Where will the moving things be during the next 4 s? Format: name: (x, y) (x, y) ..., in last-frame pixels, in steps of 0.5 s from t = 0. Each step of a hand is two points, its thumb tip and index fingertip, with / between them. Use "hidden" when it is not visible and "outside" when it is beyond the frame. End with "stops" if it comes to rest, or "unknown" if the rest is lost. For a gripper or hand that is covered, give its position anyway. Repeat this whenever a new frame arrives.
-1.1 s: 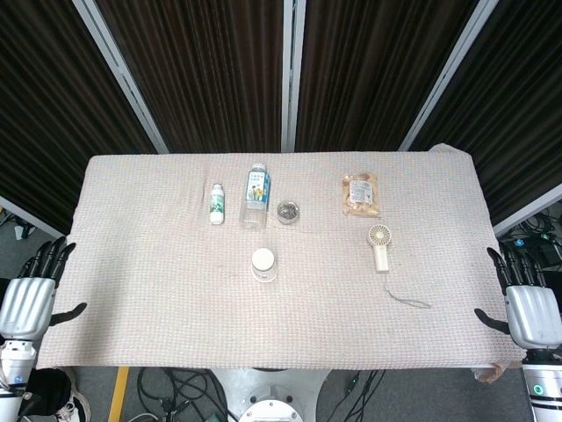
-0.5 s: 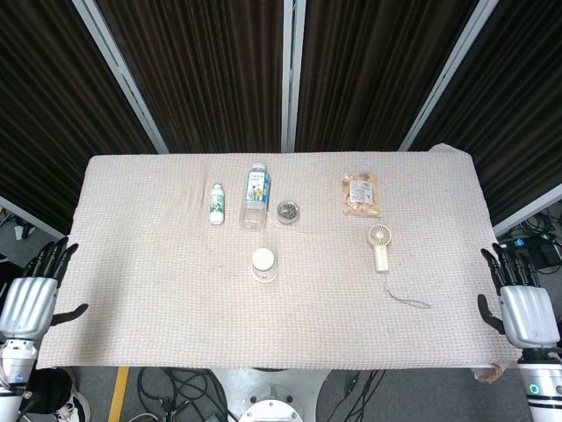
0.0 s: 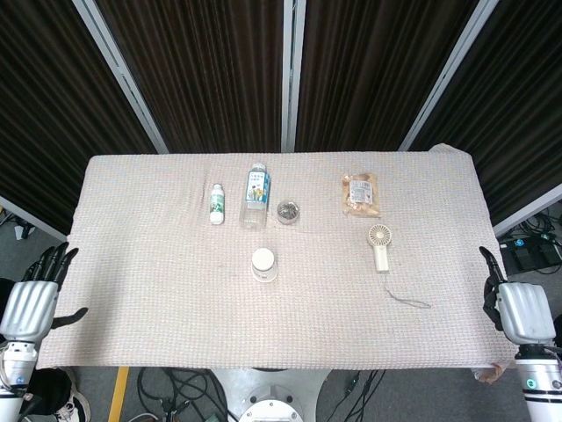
right robot hand: (488, 281)/(480, 247) (447, 277)/(435, 249) (412, 269)/(398, 244) (398, 268)/(385, 245) (395, 267)/(383, 245) (395, 269)/(384, 245) (395, 270)/(384, 246) (398, 269)/(387, 243) (428, 245)/(418, 215)

